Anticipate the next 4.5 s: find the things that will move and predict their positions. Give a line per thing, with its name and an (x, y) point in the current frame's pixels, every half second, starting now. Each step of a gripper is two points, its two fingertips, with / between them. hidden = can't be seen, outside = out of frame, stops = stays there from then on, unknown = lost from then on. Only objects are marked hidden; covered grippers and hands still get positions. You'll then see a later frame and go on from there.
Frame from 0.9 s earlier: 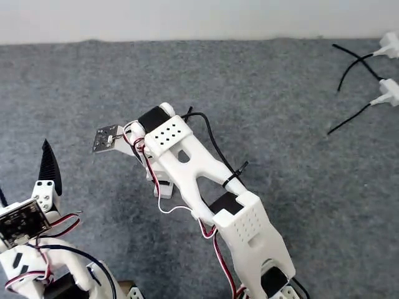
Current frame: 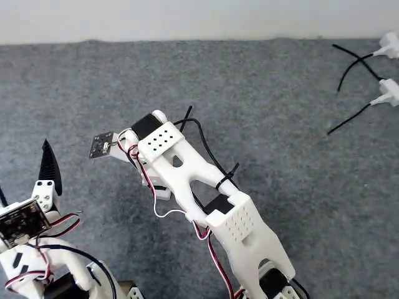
left gripper: (0, 175)/(46, 139) (0, 175)/(46, 139) (0, 174)/(47, 140) (0, 174)/(47, 140) (10, 173)/(59, 145) (79, 165)/(129, 170) (98, 181)/(137, 191) (121, 203)/(143, 211) (130, 210)/(146, 216) (135, 213)/(148, 219)
right gripper: (157, 178)/(174, 172) (157, 178)/(174, 172) (157, 178)/(174, 172) (155, 176)/(177, 163) (158, 145)/(184, 129) (201, 111)/(232, 91) (247, 168)/(277, 154) (265, 195)/(294, 183) (264, 205)/(290, 195) (263, 211)/(289, 201)

